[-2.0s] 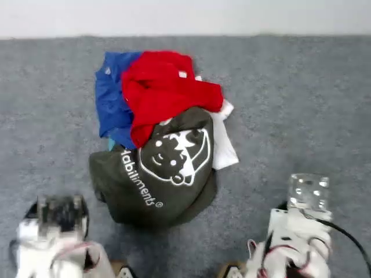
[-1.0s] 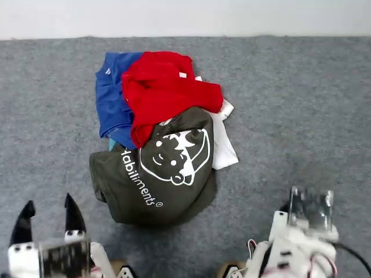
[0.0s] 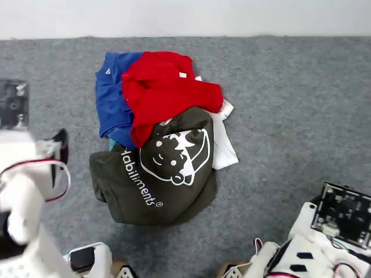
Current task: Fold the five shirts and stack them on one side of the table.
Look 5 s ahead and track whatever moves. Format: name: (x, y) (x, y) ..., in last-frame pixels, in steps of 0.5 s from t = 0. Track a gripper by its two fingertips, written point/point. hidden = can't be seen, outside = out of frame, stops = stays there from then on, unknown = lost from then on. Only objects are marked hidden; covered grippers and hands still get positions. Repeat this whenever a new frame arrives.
red shirt: (164, 93) (164, 93) (164, 92) (144, 88) (91, 85) (49, 82) hidden (33, 123) (37, 137) (39, 146) (39, 146)
dark olive printed shirt: (158, 171) (158, 171) (157, 171) (142, 165) (105, 153) (68, 150) (42, 173) (48, 163) (51, 168) (53, 171) (53, 171)
white printed shirt: (192, 125) (192, 125) (192, 124) (188, 121) (180, 117) (173, 113) (173, 113) (173, 113) (173, 113) (171, 110) (155, 104)
royal blue printed shirt: (136, 97) (136, 97) (136, 97) (135, 95) (135, 91) (134, 89) stops
left gripper: (28, 134)/(63, 129) (97, 100)/(128, 109) (143, 109)/(163, 119) (126, 112)/(131, 115) (56, 100)/(59, 101) (0, 100)/(1, 99) (1, 137)/(6, 130) (15, 126)/(40, 113) (74, 114)/(99, 116) (115, 108)/(133, 114) (109, 100)/(115, 101)
right gripper: (340, 187)/(348, 188) (335, 190)/(342, 192) (333, 193)/(340, 196) (332, 198)/(339, 200) (331, 210)/(339, 212) (330, 219)/(338, 221) stops

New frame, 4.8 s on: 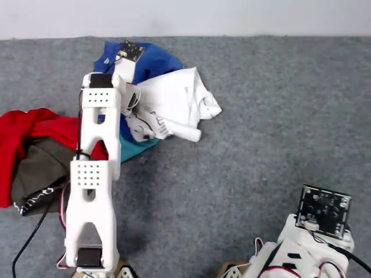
white printed shirt: (169, 105) (134, 103) hidden hidden hidden (63, 198) stops
royal blue printed shirt: (134, 87) (134, 87) (134, 87) (134, 87) (134, 87) (134, 87) (134, 87) (108, 89) (74, 92) (40, 95) (38, 108)
teal shirt: (150, 120) (150, 120) (150, 120) (150, 120) (150, 120) (150, 120) (150, 120) (113, 116) (67, 110) (22, 104) (24, 127)
left gripper: (125, 108)/(130, 110) (86, 89)/(92, 88) (38, 121)/(41, 119) (0, 148)/(3, 143) (3, 149)/(18, 139) (5, 151)/(34, 134) (85, 128)/(111, 127) (74, 112)/(93, 113) (41, 98)/(51, 97) (7, 84)/(8, 81) (2, 98)/(10, 93)
right gripper: (329, 217)/(337, 220) (329, 217)/(337, 220) (324, 213)/(332, 215) (320, 210)/(328, 212) (321, 214)/(328, 216) (321, 218)/(329, 221) stops

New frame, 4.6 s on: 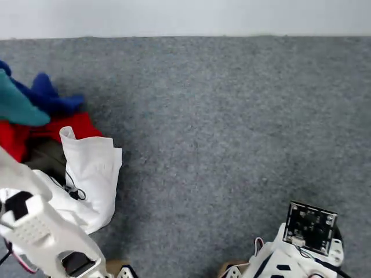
royal blue printed shirt: (34, 96) (39, 111) (45, 127) (49, 139) (49, 139) (50, 139) (54, 136) (59, 135) stops
teal shirt: (13, 103) (26, 133) (40, 164) (51, 188) (51, 188) (51, 188) (52, 186) stops
left gripper: (0, 81)/(0, 78) (2, 103)/(12, 96) (4, 125)/(24, 115) (8, 143)/(35, 131) (19, 149)/(40, 139) (28, 148)/(38, 143) (39, 133)/(44, 130) (52, 113)/(67, 110) (34, 105)/(62, 97) (9, 119)/(34, 108) (10, 119)/(24, 111)

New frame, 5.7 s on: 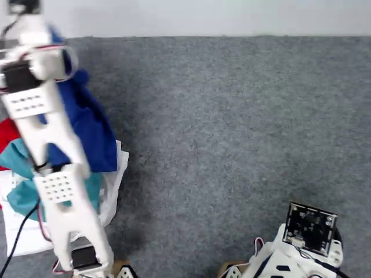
royal blue printed shirt: (72, 110) (197, 114) (215, 123) (217, 133) (218, 141) (218, 141) (218, 141) (218, 140) stops
teal shirt: (51, 178) (52, 169) stops
left gripper: (49, 58)/(55, 56) (192, 88)/(197, 91) (194, 95)/(203, 99) (174, 99)/(188, 103) (157, 106)/(175, 111) (148, 123)/(164, 129) (139, 140)/(154, 146) (136, 146)/(150, 152) (136, 147)/(150, 153) (136, 161)/(148, 166) (136, 165)/(146, 170)
right gripper: (321, 218)/(329, 221) (346, 240)/(352, 245) (342, 227)/(350, 232) (335, 208)/(345, 213) (316, 186)/(329, 190) (268, 157)/(282, 157) (219, 128)/(236, 123) (218, 118)/(231, 113) (241, 114)/(248, 113) (256, 92)/(272, 90) (231, 124)/(247, 121)

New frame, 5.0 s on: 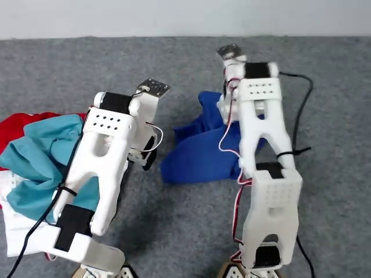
royal blue printed shirt: (220, 139) (224, 135) (225, 134) (225, 135) (227, 136) (227, 135) (227, 131) (225, 128) stops
left gripper: (136, 165)/(146, 170) (136, 165)/(146, 170) (136, 165)/(146, 170) (139, 159)/(151, 164) (173, 167)/(189, 181) (183, 146)/(199, 161) (189, 122)/(198, 128) (187, 103)/(192, 105) (177, 108)/(187, 112) (170, 123)/(187, 131) (161, 150)/(177, 159)
right gripper: (230, 124)/(246, 121) (246, 118)/(252, 118) (263, 105)/(270, 105) (274, 124)/(290, 122) (312, 177)/(332, 178) (305, 196)/(325, 197) (298, 195)/(318, 194) (294, 194)/(314, 193) stops

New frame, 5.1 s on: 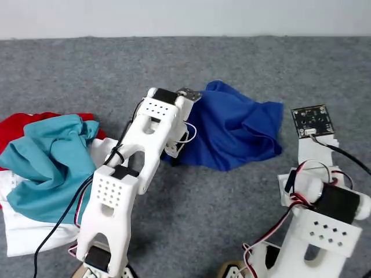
royal blue printed shirt: (224, 128) (226, 126) (228, 124) (227, 125) (227, 126) (230, 126) (237, 122) (240, 117) (233, 136) (225, 163) (232, 119)
left gripper: (159, 156)/(174, 166) (173, 150)/(177, 153) (172, 134)/(178, 137) (165, 145)/(171, 148) (168, 156)/(172, 158) (172, 158)/(176, 160) (168, 139)/(173, 142) (146, 103)/(152, 105) (111, 95)/(119, 99) (99, 90)/(108, 97) (123, 37)/(130, 39)
right gripper: (294, 194)/(314, 193) (294, 194)/(314, 193) (285, 176)/(305, 174) (267, 146)/(286, 143) (263, 141)/(275, 138) (274, 136)/(280, 135) (293, 124)/(299, 124) (322, 110)/(329, 111) (345, 117)/(353, 120) (349, 125)/(357, 128) (342, 63)/(350, 65)

